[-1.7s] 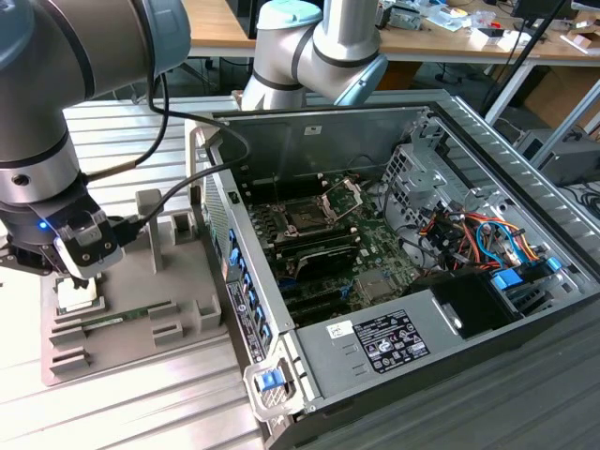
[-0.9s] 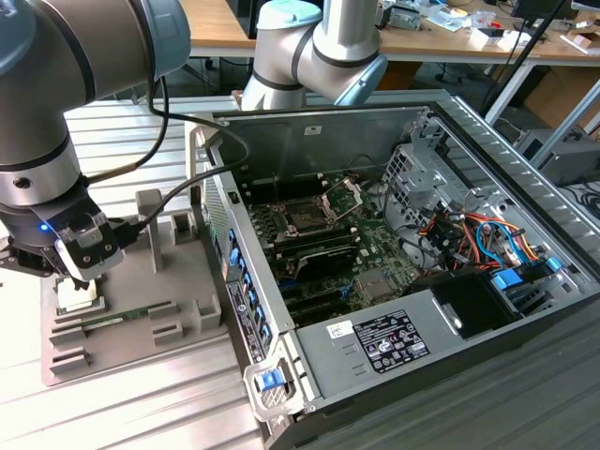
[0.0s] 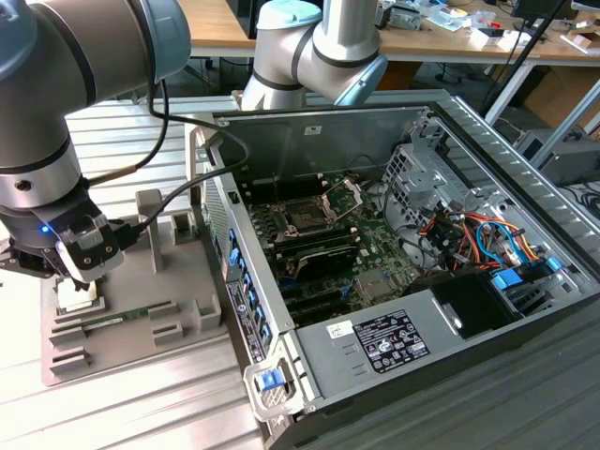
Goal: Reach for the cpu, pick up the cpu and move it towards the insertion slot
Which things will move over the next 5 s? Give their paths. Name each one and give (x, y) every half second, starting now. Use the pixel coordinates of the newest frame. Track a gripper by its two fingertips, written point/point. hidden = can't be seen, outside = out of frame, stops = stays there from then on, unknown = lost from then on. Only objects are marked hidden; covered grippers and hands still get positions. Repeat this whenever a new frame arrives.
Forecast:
gripper: (82, 281)/(82, 281) (82, 281)/(82, 281) (83, 282)/(82, 282) (83, 282)/(83, 283) (83, 283)/(83, 283) (84, 284)/(83, 284) (83, 284)/(83, 284) (79, 286)/(79, 286) (78, 287)/(77, 287) (78, 288)/(78, 288) (95, 283)/(59, 292)

